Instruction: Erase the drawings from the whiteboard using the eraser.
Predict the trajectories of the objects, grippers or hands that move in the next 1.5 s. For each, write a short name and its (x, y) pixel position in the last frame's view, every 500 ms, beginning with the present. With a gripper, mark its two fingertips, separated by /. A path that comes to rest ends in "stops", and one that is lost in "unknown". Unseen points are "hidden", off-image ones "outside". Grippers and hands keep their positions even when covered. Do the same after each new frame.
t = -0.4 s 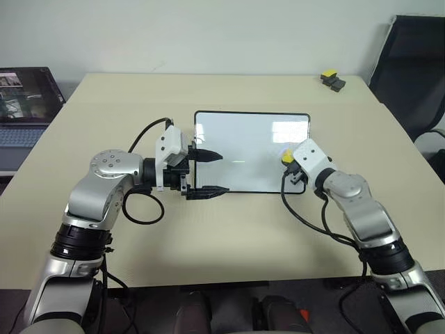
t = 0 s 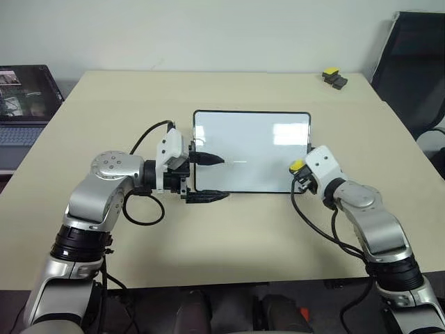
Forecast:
yellow and black eraser: (300, 168) (337, 186) (344, 194) (344, 195)
left gripper: (225, 161)/(230, 194) (233, 168)/(237, 203) (234, 171)/(238, 205) (197, 146)/(215, 171)
right gripper: (290, 170)/(304, 162) (326, 186)/(341, 178) (326, 192)/(351, 177) (328, 174)/(360, 166)

